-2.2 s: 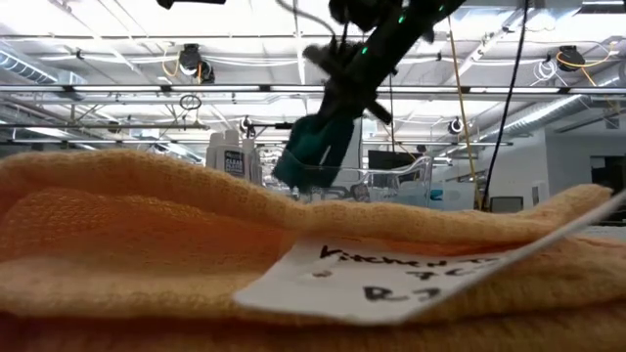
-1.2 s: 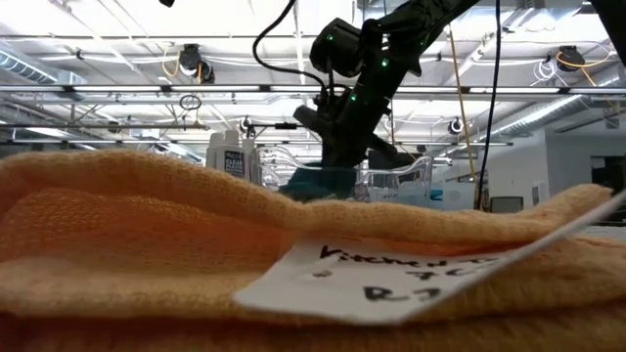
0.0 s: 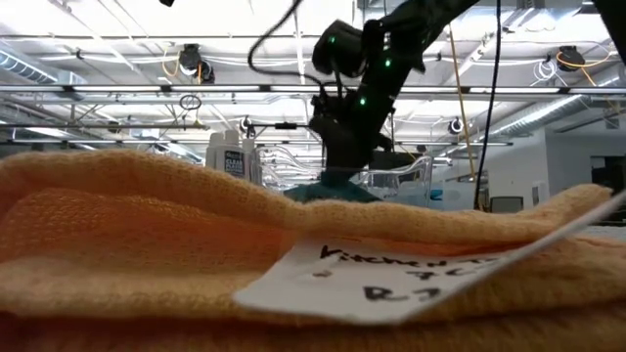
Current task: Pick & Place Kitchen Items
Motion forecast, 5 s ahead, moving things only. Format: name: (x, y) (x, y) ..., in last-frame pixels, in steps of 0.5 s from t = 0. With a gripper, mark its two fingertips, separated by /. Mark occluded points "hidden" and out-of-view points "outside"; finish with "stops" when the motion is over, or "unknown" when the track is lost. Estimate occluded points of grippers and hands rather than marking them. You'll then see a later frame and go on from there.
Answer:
dark green towel: (333, 202) (333, 203) (333, 203) (323, 203) (305, 203) (329, 203) (340, 203) stops
clear plastic bin: (343, 196) (343, 196) (343, 196) (329, 195) (300, 194) (325, 194) (335, 194) stops
robot's left gripper: outside outside outside outside (234, 2)/outside (234, 3)/outside (234, 3)/outside (234, 3)/outside outside (245, 14)/outside (263, 32)/(269, 14)
robot's right gripper: (325, 183)/(335, 183) (328, 210)/(329, 210) (337, 182)/(337, 182) (346, 205)/(346, 205) (332, 195)/(332, 195) (373, 180)/(373, 180) (395, 180)/(395, 180) (394, 126)/(394, 126) (451, 31)/(451, 31) (548, 100)/(528, 115) (599, 179)/(532, 211)

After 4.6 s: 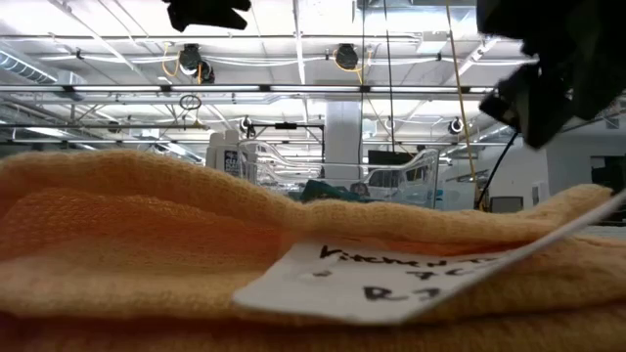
white waffle towel: (602, 238) (602, 238) (602, 235) (597, 230) (489, 149) (413, 96) (383, 94) (353, 91) (329, 90) (327, 90) (335, 86)
robot's left gripper: (248, 22)/(252, 4) (264, 29)/(270, 11) (268, 23)/(274, 2) (269, 21)/outside (281, 3)/outside (328, 25)/outside (336, 17)/outside (332, 27)/(340, 3) (321, 36)/(333, 22) (317, 42)/(329, 32) (336, 17)/outside
robot's right gripper: (566, 117)/(531, 140) (601, 201)/(535, 229) outside/(624, 288) outside (505, 117)/(505, 117) (438, 33)/(438, 33) (398, 51)/(398, 51) (371, 50)/(371, 50) (365, 40)/(365, 40) (359, 20)/(359, 20) outside

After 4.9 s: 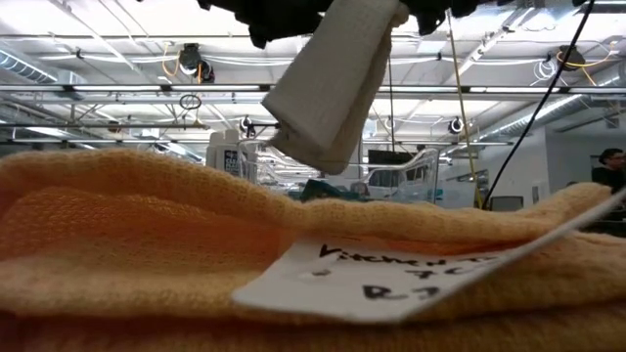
white waffle towel: (333, 83) (347, 96) (347, 117) (345, 120) (341, 110) (334, 108) (332, 109) (321, 115) (308, 121) (305, 119) (312, 111)
robot's left gripper: (332, 26)/(338, 9) outside (330, 15)/outside (353, 49)/(348, 23) (354, 37)/(349, 7) (353, 36)/(348, 2) (347, 40)/(344, 17) (322, 21)/(321, 20) (318, 44)/(317, 43) (318, 41)/(317, 40) (312, 46)/(309, 31)
robot's right gripper: (368, 6)/(368, 6) (384, 5)/(384, 5) (372, 53)/(372, 53) (369, 55)/(369, 55) (374, 36)/(374, 36) (366, 42)/(366, 42) (365, 33)/(365, 33) (384, 46)/(380, 52) (366, 2)/(359, 30) (333, 46)/(325, 65) (343, 48)/(342, 49)

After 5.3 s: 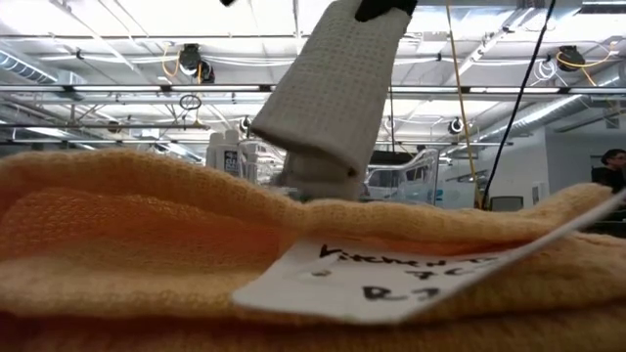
white waffle towel: (332, 98) (373, 96) (335, 94) (366, 98) (387, 97) (409, 96) (438, 79) (475, 76) (491, 76) (486, 84) (440, 95)
robot's left gripper: outside (226, 2)/outside (218, 12)/outside (186, 10)/outside (164, 32)/(159, 10) (166, 35)/(162, 15) stops
robot's right gripper: (356, 32)/(356, 32) (375, 44)/(375, 44) (352, 45)/(352, 45) (371, 45)/(371, 45) (385, 41)/(385, 41) (423, 41)/(423, 41) (462, 22)/(462, 22) (507, 6)/(507, 6) (514, 10)/(514, 10) (506, 20)/(506, 20) (453, 35)/(453, 35)

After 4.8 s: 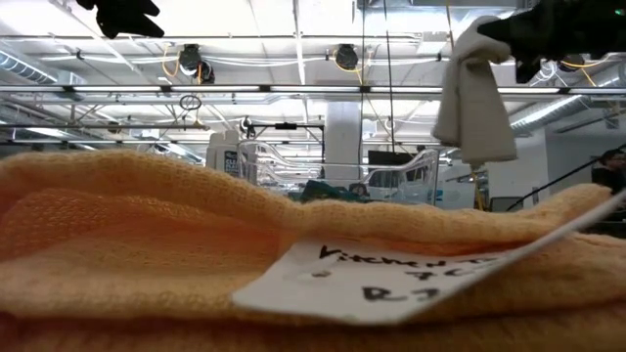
white waffle towel: (474, 96) (387, 93) (291, 142) (328, 183) (335, 180) (345, 196) (345, 196) hidden hidden hidden hidden
orange towel with tag: (303, 264) (303, 264) (303, 264) (303, 264) (303, 264) (303, 264) (303, 264) (308, 235) (313, 205) (313, 196) (313, 196)
robot's right gripper: (482, 38)/(482, 38) (382, 39)/(382, 39) (312, 85)/(312, 85) (355, 160)/(355, 160) (363, 162)/(368, 166) (367, 74)/(366, 97) (364, 12)/(335, 60) (327, 229)/(313, 231) (429, 220)/(382, 266) (386, 238)/(369, 270) (387, 271)/(380, 277)

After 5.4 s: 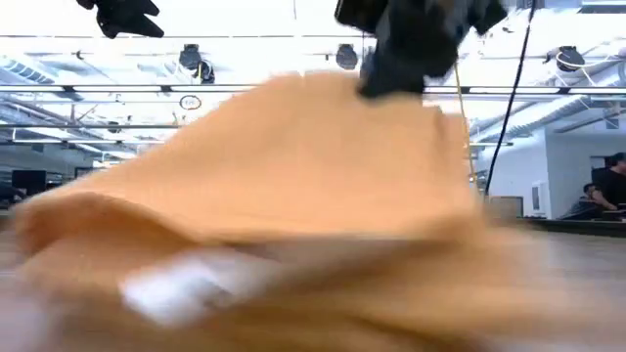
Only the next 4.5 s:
dark green towel: hidden (343, 209) (343, 209) (343, 209) (343, 209) (346, 210) (347, 212) (354, 213) (364, 214) (365, 214)
clear plastic bin: hidden (338, 194) (338, 194) (338, 194) (338, 194) (340, 194) (341, 194) (349, 194) (360, 195) (360, 195)
white waffle towel: hidden (345, 196) (345, 196) (345, 196) (345, 196) (347, 198) (347, 200) (354, 203) (363, 205) (364, 205)
orange towel with tag: (298, 230) (317, 39) (235, 61) (230, 137) (254, 131) (285, 150) (312, 166) (333, 177) (345, 181) (347, 182)
robot's left gripper: (166, 35)/(162, 15) (166, 35)/(162, 15) (166, 35)/(162, 15) (166, 35)/(162, 15) (166, 35)/(162, 15) (181, 29)/(177, 10) (172, 75)/(167, 59) (166, 106)/(160, 93) stops
robot's right gripper: (365, 135)/(365, 135) outside outside (256, 81)/(256, 81) (301, 97)/(301, 97) (329, 141)/(329, 141) (350, 172)/(350, 172) (374, 172)/(374, 172) (374, 174)/(378, 176) (400, 75)/(405, 89)

